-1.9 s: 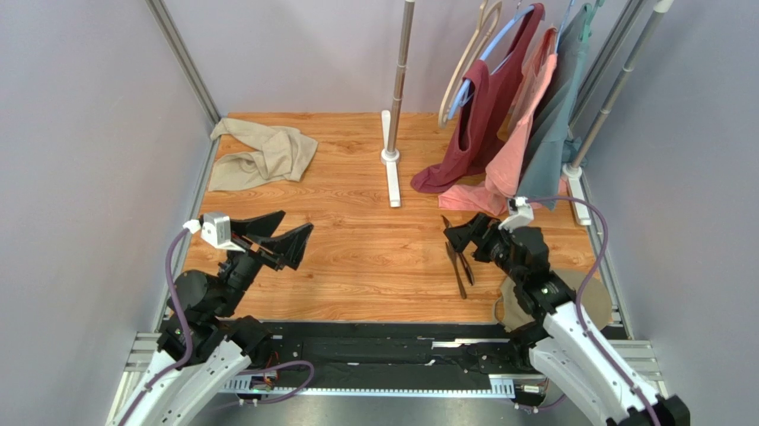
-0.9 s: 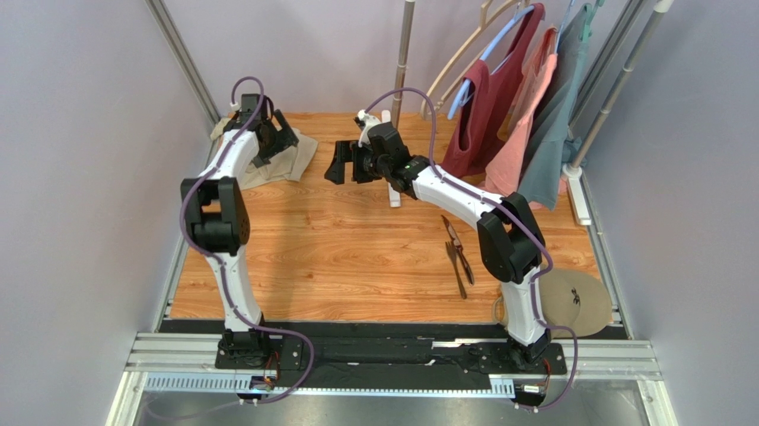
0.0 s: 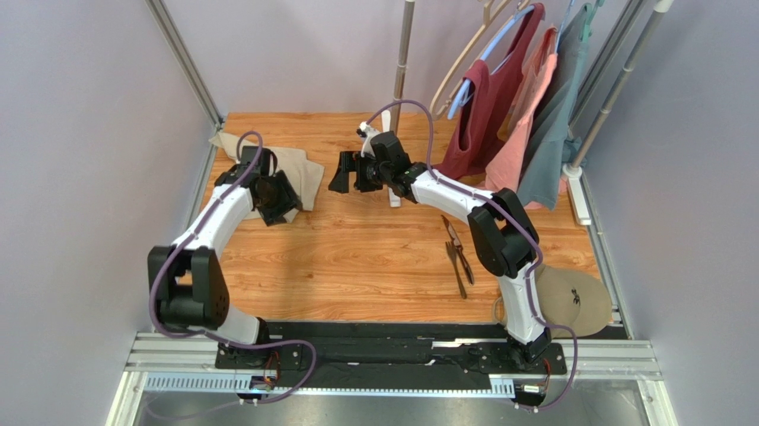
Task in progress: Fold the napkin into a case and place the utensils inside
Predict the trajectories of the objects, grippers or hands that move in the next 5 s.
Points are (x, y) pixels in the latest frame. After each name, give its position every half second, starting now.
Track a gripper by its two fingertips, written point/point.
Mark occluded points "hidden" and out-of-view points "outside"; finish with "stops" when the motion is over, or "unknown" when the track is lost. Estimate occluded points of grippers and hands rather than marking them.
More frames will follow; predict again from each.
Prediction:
beige cloth napkin: (268, 173) (266, 180) (264, 180) (271, 193) (289, 204) (295, 208) (294, 207) stops
robot's left gripper: (285, 220)/(301, 209) (267, 205)/(276, 196) (261, 197)/(272, 184) (262, 205)/(274, 191) (285, 216)/(292, 211) (286, 227)/(293, 223) (286, 234)/(294, 230) (289, 228)/(289, 228) (289, 221)/(289, 221) (286, 216)/(286, 216) (279, 206)/(279, 206)
robot's right gripper: (330, 188)/(353, 186) (318, 174)/(335, 172) (299, 187)/(305, 187) (317, 215)/(322, 215) (333, 199)/(349, 198) (352, 201)/(367, 201) (350, 200)/(365, 200) (346, 194)/(362, 194) (347, 193)/(363, 190) (346, 194)/(355, 191) (350, 189)/(350, 189)

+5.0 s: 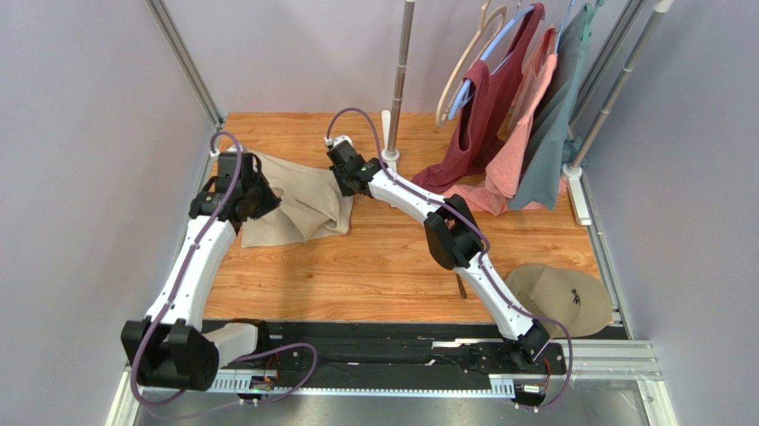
beige cloth napkin: (295, 201) (285, 178) (275, 215) (325, 215) (324, 211) (324, 211) (323, 211) (317, 213) (294, 186) (294, 213) (311, 227)
robot's left gripper: (277, 202)/(277, 202) (179, 153)/(179, 153) (81, 196)/(81, 196) (254, 223)/(254, 223) (261, 218)/(261, 218) (263, 216)/(263, 216) (262, 215)/(262, 215) (249, 210)/(249, 210) (155, 177)/(155, 177) (65, 223)/(65, 223) (189, 143)/(189, 143)
robot's right gripper: (351, 187)/(351, 187) (372, 93)/(372, 93) (405, 89)/(405, 89) (333, 132)/(350, 123) (374, 201)/(391, 196) (365, 245)/(380, 242) (364, 248)/(376, 246) (376, 234)/(376, 234) (394, 120)/(394, 120) (440, 135)/(440, 135) (366, 124)/(366, 124)

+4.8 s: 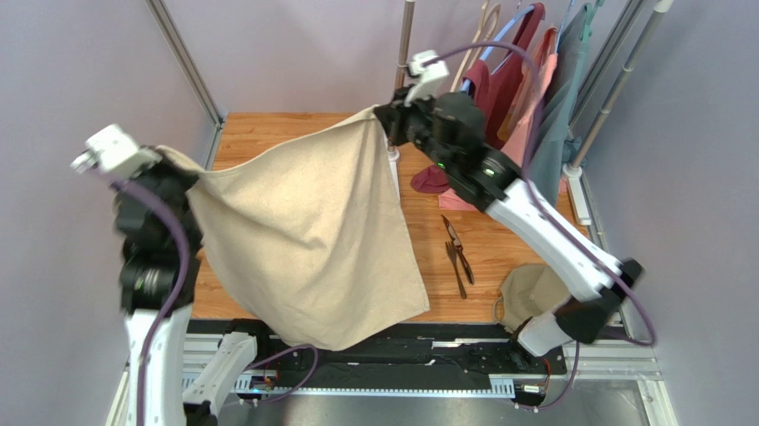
beige cloth napkin: (312, 231) (309, 219) (306, 214) (305, 213) (305, 213) (305, 213) (306, 212) (306, 210) (303, 200) (301, 186) (300, 187)
robot's left gripper: (159, 148)/(159, 148) (210, 157)/(210, 157) (198, 139)/(219, 128) (234, 190)/(258, 171) (253, 243)/(277, 221) (235, 274)/(258, 248) (233, 283)/(254, 255) (238, 289)/(245, 275) (233, 234)/(241, 224) (218, 256)/(235, 238) (213, 288)/(225, 268)
robot's right gripper: (378, 110)/(378, 110) (368, 134)/(368, 134) (358, 118)/(375, 118) (362, 157)/(383, 156) (392, 241)/(408, 240) (389, 253)/(402, 253) (397, 253)/(398, 253) (404, 238)/(404, 238) (391, 234)/(391, 234) (382, 222)/(382, 222) (378, 226)/(378, 226)

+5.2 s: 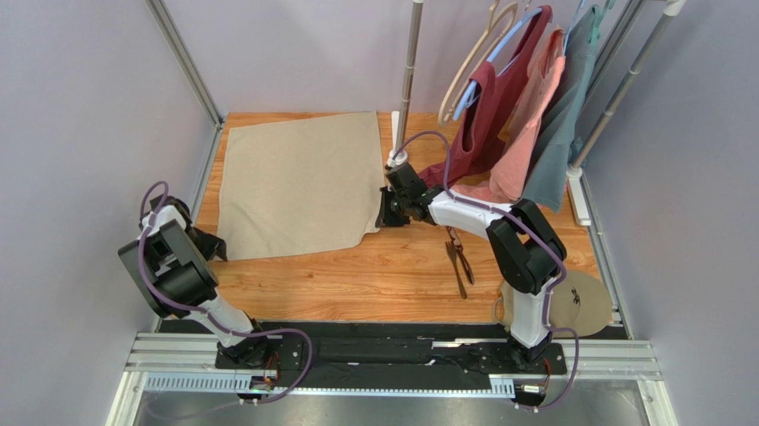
beige cloth napkin: (300, 187) (301, 187) (301, 187) (301, 187) (301, 190) (300, 207) (294, 243) (300, 261) (316, 240) (303, 224) (306, 213)
robot's left gripper: (210, 282)/(223, 262) (206, 265)/(220, 246) (208, 266)/(221, 249) (215, 253)/(215, 252) (213, 249)/(213, 249) (179, 206)/(179, 206) (142, 214)/(142, 214) (95, 230)/(95, 230) (135, 167)/(135, 167) (191, 161)/(191, 161) (207, 161)/(207, 161)
robot's right gripper: (377, 225)/(377, 225) (380, 224)/(380, 224) (379, 223)/(379, 223) (379, 222)/(379, 222) (380, 223)/(380, 223) (402, 192)/(402, 192) (441, 177)/(441, 177) (468, 178)/(468, 178) (416, 121)/(416, 121) (370, 122)/(370, 122) (365, 124)/(365, 124)

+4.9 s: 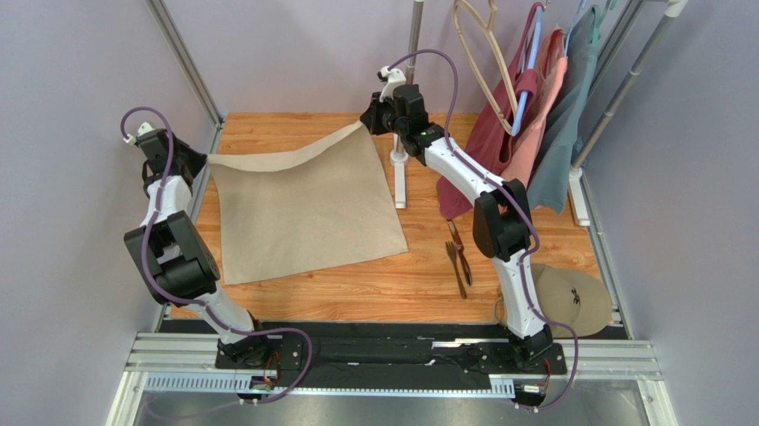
beige cloth napkin: (305, 208) (311, 225) (311, 228) (311, 231) (311, 231) (311, 232) (311, 233) stops
robot's left gripper: (203, 157)/(203, 157) (229, 212)/(229, 212) (224, 249)/(224, 249) (221, 254)/(221, 254) (220, 263)/(220, 263) (221, 272)/(221, 272) (224, 276)/(224, 276) (224, 277)/(224, 277) (226, 279)/(226, 279) (208, 277)/(222, 256) (258, 236)/(267, 225)
robot's right gripper: (363, 118)/(363, 118) (383, 172)/(383, 172) (395, 213)/(395, 213) (400, 228)/(400, 228) (400, 233)/(400, 233) (403, 247)/(403, 247) (404, 249)/(404, 249) (404, 245)/(404, 245) (404, 245)/(404, 245) (395, 244)/(408, 244) (395, 228)/(415, 227)

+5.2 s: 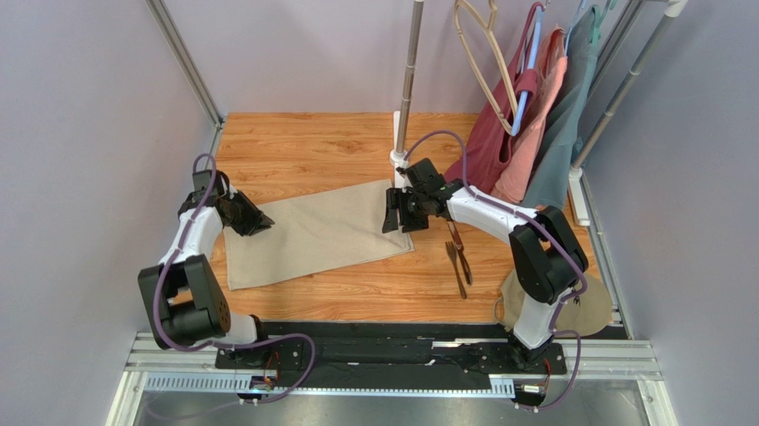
beige cloth napkin: (317, 234) (317, 234) (317, 235) (317, 232) (317, 231) (303, 230) (308, 225) (307, 226) (305, 226) stops
robot's left gripper: (269, 225)/(271, 223) (253, 229)/(253, 229) (233, 226)/(233, 226) (220, 228)/(220, 227) (240, 213)/(241, 212) (225, 224)/(225, 224) (227, 219)/(229, 217) (222, 211)/(222, 211) (224, 211)/(227, 207) (246, 192)/(246, 192) (241, 197)/(241, 197)
robot's right gripper: (384, 231)/(401, 231) (374, 228)/(380, 228) (354, 183)/(362, 184) (359, 176)/(372, 177) (354, 178)/(369, 177) (351, 195)/(365, 193) (369, 199)/(376, 198) (368, 198)/(375, 198) (367, 200)/(374, 199) (349, 205)/(355, 205) (351, 207)/(356, 207)

